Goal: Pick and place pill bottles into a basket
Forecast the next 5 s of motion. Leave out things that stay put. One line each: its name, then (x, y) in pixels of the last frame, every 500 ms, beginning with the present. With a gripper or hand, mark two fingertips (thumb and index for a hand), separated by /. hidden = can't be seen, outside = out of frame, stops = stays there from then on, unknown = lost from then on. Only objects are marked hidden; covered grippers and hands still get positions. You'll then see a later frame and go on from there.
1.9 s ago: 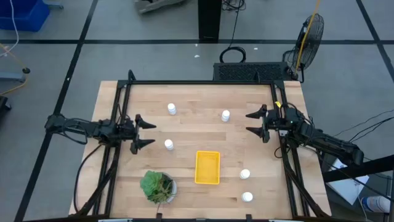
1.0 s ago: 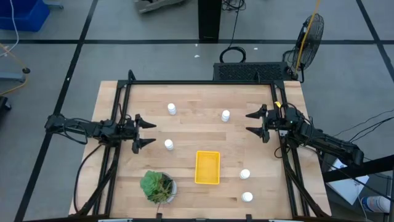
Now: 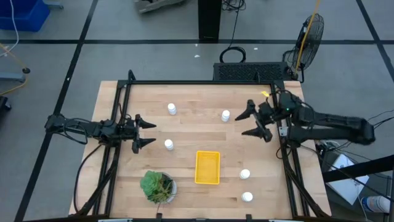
robot's right gripper: (244, 133)/(237, 120) (239, 153)/(236, 138) (242, 178)/(240, 161) (243, 201)/(239, 187) (243, 207)/(237, 188) (244, 198)/(241, 181) (244, 205)/(241, 188) (249, 204)/(250, 188) (245, 209)/(244, 192) (246, 209)/(246, 192) (247, 211)/(247, 195)

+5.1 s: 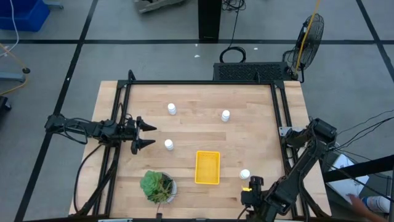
human hand: (351, 206)/(347, 194) (351, 194)/(352, 182) (350, 189)/(352, 179) (346, 191)/(347, 184) (352, 205)/(355, 196) outside outside outside outside outside outside
robot's right gripper: (247, 211)/(247, 194) (245, 205)/(245, 189) (245, 203)/(246, 187) (244, 205)/(245, 189) (245, 209)/(247, 193) (246, 204)/(247, 195) (245, 201)/(245, 193) (239, 193)/(239, 186) (228, 178)/(227, 171) (219, 165)/(218, 158) (214, 159)/(213, 152)

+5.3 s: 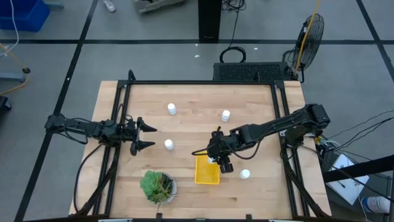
robot's right gripper: (212, 160)/(211, 154) (211, 162)/(210, 155) (213, 161)/(211, 155) (212, 162)/(210, 154) (219, 166)/(216, 157) (236, 172)/(236, 162) (244, 179)/(245, 169) (243, 180)/(243, 170) (247, 178)/(248, 168) (244, 182)/(245, 170) (244, 181)/(245, 170)

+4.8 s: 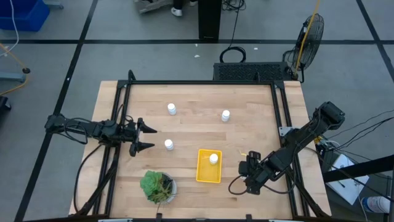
white pill bottle: hidden hidden (239, 178) (225, 174) (216, 168) (215, 170) (214, 172) (214, 171) (215, 169) hidden hidden
robot's right gripper: (243, 182)/(244, 170) (244, 180)/(245, 171) (240, 180)/(240, 174) (227, 175)/(226, 168) (218, 169)/(216, 162) (215, 175)/(212, 169) (216, 175)/(213, 169) (215, 171)/(212, 164) (216, 170)/(214, 164) (215, 167)/(213, 161) (216, 167)/(213, 159)

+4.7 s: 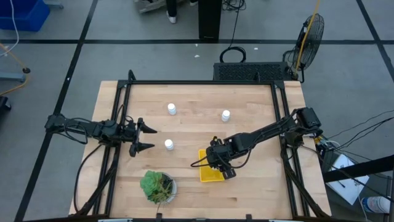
robot's right gripper: (216, 168)/(214, 161) (216, 168)/(214, 160) (219, 160)/(217, 151) (218, 137)/(217, 128) (221, 116)/(221, 107) (223, 108)/(224, 99) (226, 106)/(227, 98) (223, 110)/(224, 101) (222, 110)/(224, 102) (221, 112)/(223, 104) (220, 115)/(222, 106)

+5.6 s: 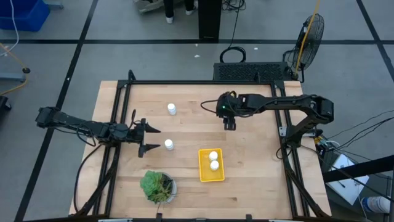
white pill bottle: hidden (225, 115) (225, 115) (225, 115) (225, 115) (225, 116) (225, 116) (224, 117) (222, 123) (218, 136) (214, 148)
robot's right gripper: (221, 116)/(222, 107) (223, 119)/(223, 110) (221, 116)/(222, 107) (222, 116)/(223, 108) (222, 115)/(223, 107) (223, 115)/(224, 107) (224, 116)/(225, 109) (223, 115)/(224, 109) (223, 123)/(223, 118) (217, 133)/(216, 127) (216, 163)/(215, 156)

